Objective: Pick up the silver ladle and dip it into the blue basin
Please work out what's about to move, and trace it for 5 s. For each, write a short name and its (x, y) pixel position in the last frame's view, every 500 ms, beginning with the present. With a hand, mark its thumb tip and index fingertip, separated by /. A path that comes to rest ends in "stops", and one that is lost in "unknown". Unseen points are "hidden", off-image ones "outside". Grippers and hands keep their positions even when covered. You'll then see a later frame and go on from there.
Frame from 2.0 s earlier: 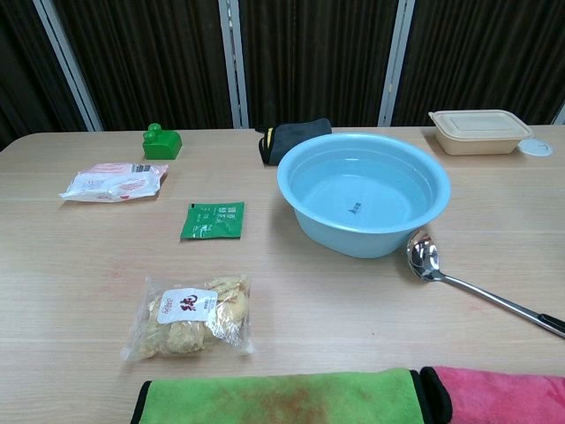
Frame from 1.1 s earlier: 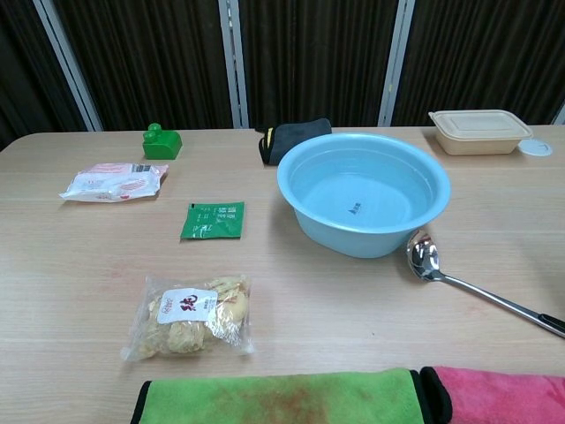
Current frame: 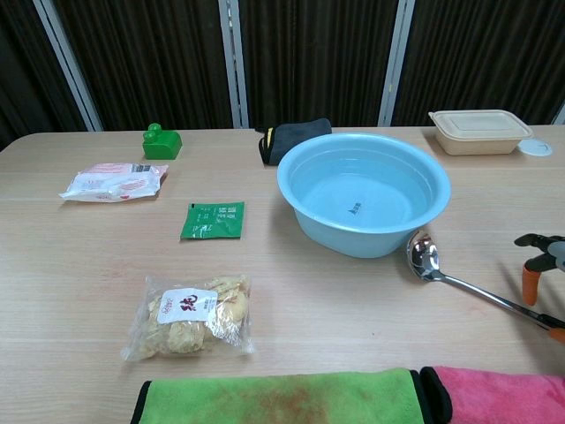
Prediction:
silver ladle: (484, 290) (484, 290) (484, 290) (484, 290) (483, 294) (485, 302) (492, 310) (499, 311) (514, 307) (534, 307) (553, 311)
robot hand with orange fingertips: (549, 333)/(530, 303) (534, 324)/(516, 298) (524, 319)/(508, 293) (520, 321)/(503, 295) (516, 322)/(503, 300) (514, 319)/(507, 305) (516, 316)/(510, 304) (527, 311)/(522, 301) (547, 302)/(543, 292) (563, 292)/(563, 281) outside

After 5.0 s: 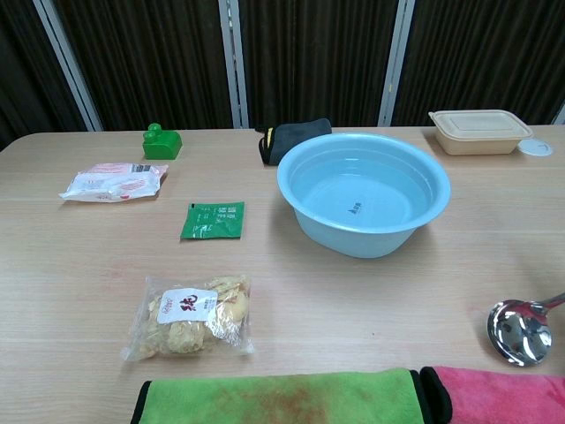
silver ladle: (553, 311) (556, 294) (555, 305) (552, 314) (552, 312) (554, 317) (544, 253) (511, 165) (459, 136) (414, 156) (392, 163)
robot hand with orange fingertips: outside outside outside outside outside outside outside outside (526, 103)/(514, 94) (454, 136)/(443, 127) (427, 144)/(417, 136)

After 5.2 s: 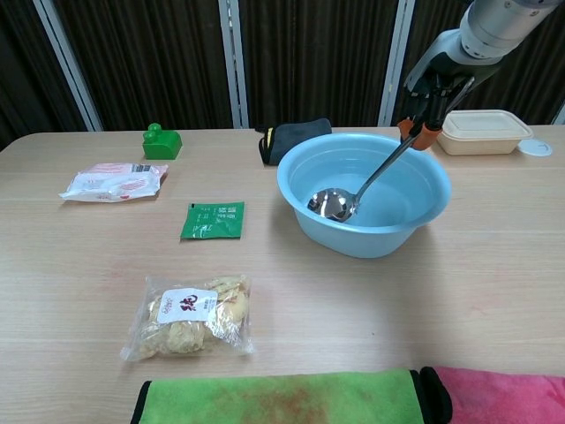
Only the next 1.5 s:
silver ladle: (383, 165) (390, 173) (397, 176) (395, 154)
robot hand with orange fingertips: (417, 147)/(407, 140) (425, 157)/(416, 151) (429, 158)/(421, 152) (431, 131)/(422, 123)

